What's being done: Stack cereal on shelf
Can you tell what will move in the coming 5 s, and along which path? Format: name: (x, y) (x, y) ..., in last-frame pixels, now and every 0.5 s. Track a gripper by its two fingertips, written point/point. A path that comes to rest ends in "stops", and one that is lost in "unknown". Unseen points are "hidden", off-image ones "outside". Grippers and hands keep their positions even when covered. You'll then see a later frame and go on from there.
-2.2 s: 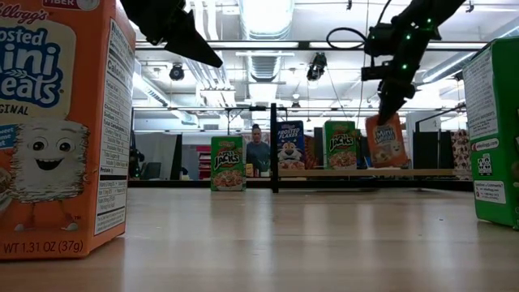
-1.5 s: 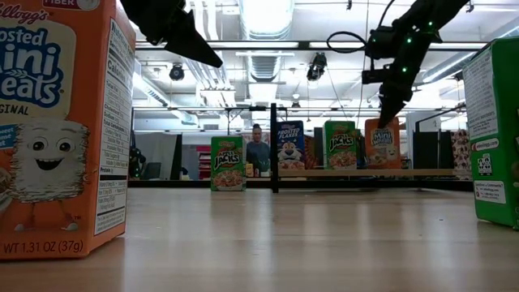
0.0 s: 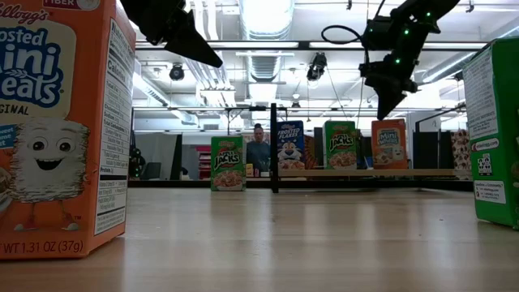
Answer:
robot's right gripper: (380, 119)/(380, 119) (393, 108)/(393, 108) (401, 121)/(401, 121) (402, 121)/(402, 120) (406, 140)/(406, 140) (393, 143)/(393, 143) (389, 141)/(389, 141) (396, 144)/(396, 144) (392, 145)/(392, 145) (391, 144)/(392, 144) (384, 128)/(385, 128)

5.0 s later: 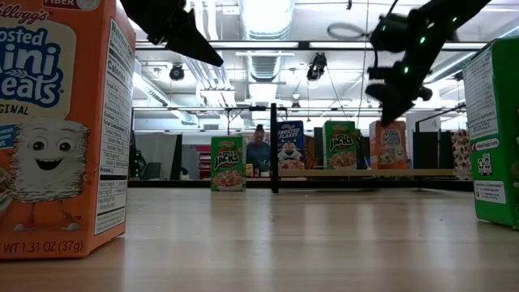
robot's left gripper: (221, 62)/(221, 62) (230, 48)/(230, 48) (237, 37)/(237, 36) (234, 79)/(240, 79) (230, 110)/(233, 110) (231, 134)/(232, 135) (232, 137)/(234, 138) (231, 134)/(234, 136) (232, 146)/(233, 148) stops
robot's right gripper: (383, 125)/(383, 125) (362, 77)/(362, 77) (365, 44)/(365, 44) (369, 42)/(369, 42) (371, 49)/(370, 49) (371, 50)/(370, 50) (370, 49)/(370, 49) (369, 45)/(369, 46) stops

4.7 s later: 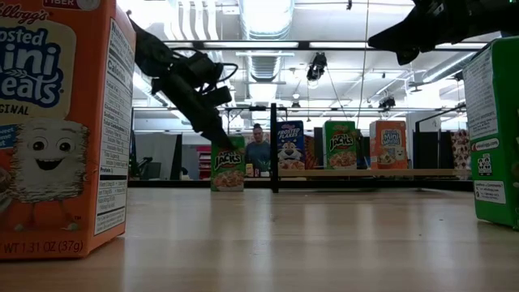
green Apple Jacks cereal box: (228, 164) (225, 157) (254, 97) (284, 36) (313, 62) (341, 88) (341, 105) (341, 122) (341, 140) stops
robot's left gripper: (232, 149)/(232, 149) (230, 143)/(230, 143) (245, 83)/(245, 78) (273, 23)/(273, 13) (311, 24)/(314, 16) (336, 72)/(342, 68) (342, 98)/(347, 97) (340, 115)/(346, 115) (336, 116)/(344, 116) (335, 105)/(342, 105) (339, 74)/(346, 70)
robot's right gripper: (368, 42)/(368, 42) (371, 50)/(371, 50) (371, 51)/(371, 51) (383, 26)/(383, 26) outside outside outside outside outside outside (394, 17)/(394, 17)

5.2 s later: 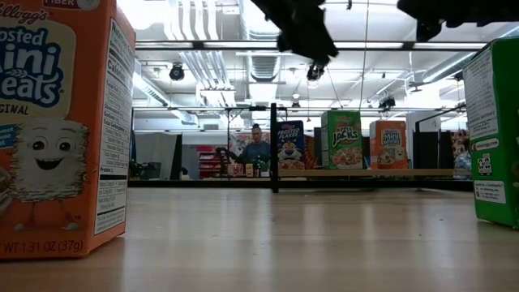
robot's left gripper: (329, 60)/(336, 54) (299, 34)/(304, 24) (246, 16)/(247, 2) (230, 13)/outside (230, 15)/(230, 2) stops
robot's right gripper: (385, 25)/(385, 25) (361, 46)/(360, 46) (353, 70)/(353, 70) (343, 84)/(343, 85) (340, 98)/(339, 99) (341, 111)/(336, 113) (340, 121)/(335, 123) (339, 120)/(336, 121) (345, 121)/(342, 122) (343, 125)/(340, 126) (343, 127)/(340, 128)

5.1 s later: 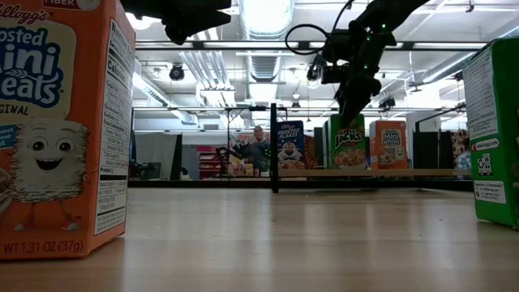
robot's left gripper: (230, 18)/(230, 4) (230, 18)/(230, 5) (213, 55)/(221, 49) (189, 78)/(200, 73) (131, 107)/(142, 106) (107, 114)/(116, 115) (95, 127)/(105, 131) (98, 138)/(105, 144) (98, 139)/(105, 144) (99, 140)/(104, 143) (134, 114)/(139, 114)
robot's right gripper: (343, 127)/(339, 128) (335, 107)/(333, 108) (337, 64)/(336, 70) (342, 39)/(337, 47) (343, 39)/(336, 47) (344, 46)/(338, 53) (344, 45)/(337, 53) (344, 46)/(337, 53) (344, 46)/(337, 53) (344, 46)/(338, 54) (356, 53)/(349, 60)

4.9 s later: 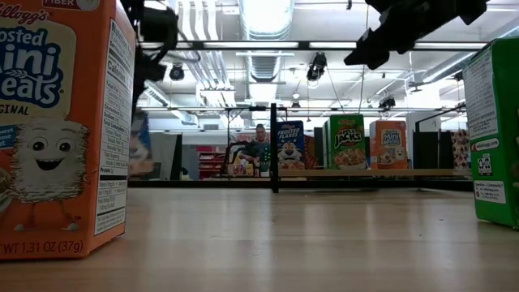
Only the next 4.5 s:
blue Frosted Flakes cereal box: (132, 144) (214, 61) (272, 36) (301, 64) (307, 102) (305, 134) (306, 138) stops
robot's left gripper: (122, 125)/(127, 125) (199, 53)/(204, 47) (249, 20)/(254, 14) (286, 49)/(290, 46) (296, 90)/(300, 90) (295, 115)/(299, 117) (296, 119)/(300, 120) (295, 116)/(302, 119) (289, 89)/(294, 90) (279, 71)/(283, 69)
robot's right gripper: (353, 54)/(346, 61) (371, 43)/(362, 51) (388, 15)/(376, 24) (393, 14)/(380, 23) (395, 18)/(381, 26) (394, 18)/(381, 27) (394, 18)/(381, 26) (394, 18)/(381, 27) (367, 57)/(364, 61) (344, 77)/(344, 77)

